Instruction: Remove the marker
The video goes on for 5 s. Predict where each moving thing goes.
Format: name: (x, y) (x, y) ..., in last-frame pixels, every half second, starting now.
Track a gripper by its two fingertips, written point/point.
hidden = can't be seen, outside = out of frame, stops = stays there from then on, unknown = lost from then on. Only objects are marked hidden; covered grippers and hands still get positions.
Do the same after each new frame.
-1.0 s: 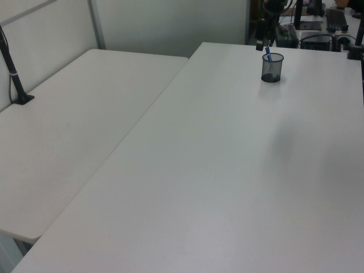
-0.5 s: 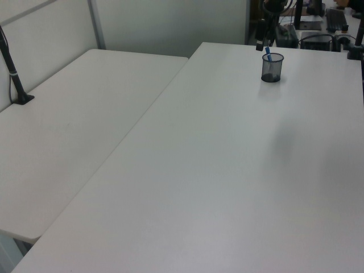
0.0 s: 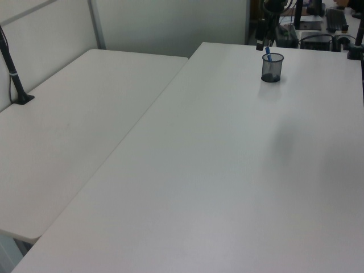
blue and white marker: (270, 63) (270, 63) (270, 63) (270, 63) (270, 63) (270, 63) (269, 58) (266, 24) (276, 53) (270, 89) (266, 102)
gripper: (269, 39)/(260, 50) (284, 27)/(277, 39) (282, 28)/(271, 39) (283, 36)/(268, 43) (278, 43)/(264, 47) (271, 49)/(259, 52) (265, 48)/(262, 49) (264, 4)/(261, 5) (263, 41)/(261, 43) (255, 86)/(254, 88) (250, 96)/(248, 101)

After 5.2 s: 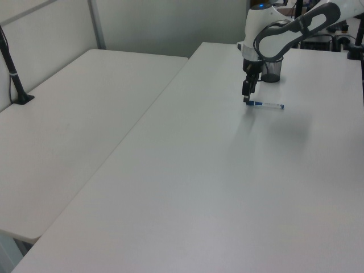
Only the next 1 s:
gripper: (251, 93)/(246, 102) (256, 59)/(247, 69) (283, 24)/(272, 32)

